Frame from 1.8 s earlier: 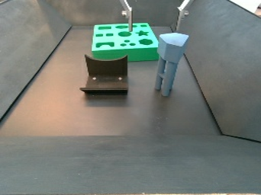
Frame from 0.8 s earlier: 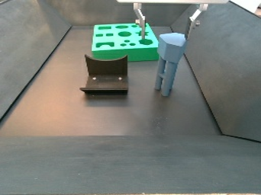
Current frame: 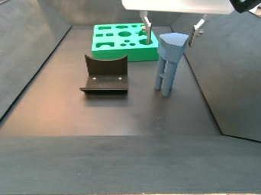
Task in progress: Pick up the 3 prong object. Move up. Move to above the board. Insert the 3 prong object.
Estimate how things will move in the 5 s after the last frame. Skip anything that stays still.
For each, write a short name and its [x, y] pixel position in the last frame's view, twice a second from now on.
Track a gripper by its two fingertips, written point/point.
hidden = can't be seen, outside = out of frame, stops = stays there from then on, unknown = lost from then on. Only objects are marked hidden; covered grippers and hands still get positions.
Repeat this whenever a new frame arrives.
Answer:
blue three-prong object: [170, 61] [170, 61] [172, 61] [174, 61] [173, 59] [176, 52] [184, 35] [192, 18] [197, 7] [183, 4] hidden
gripper: [151, 43]/[187, 45] [155, 50]/[190, 54] [156, 51]/[190, 56] [166, 52]/[181, 54] [165, 52]/[181, 54] [167, 42]/[183, 44] [172, 27]/[190, 30] outside/[209, 1] outside outside outside

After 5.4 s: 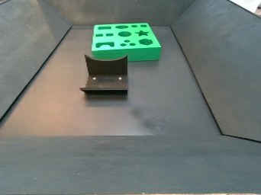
blue three-prong object: hidden hidden hidden hidden hidden hidden hidden hidden [127, 7] [128, 14] [128, 18]
gripper: outside outside outside outside outside outside outside outside outside outside/[128, 2] [126, 5]/[129, 9]

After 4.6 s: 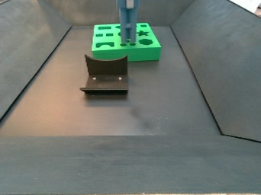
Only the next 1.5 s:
blue three-prong object: [128, 15] [128, 18] [129, 21] [130, 25]
gripper: [126, 1]/[128, 5] [126, 5]/[129, 9] [126, 8]/[130, 12] [127, 14]/[131, 18]

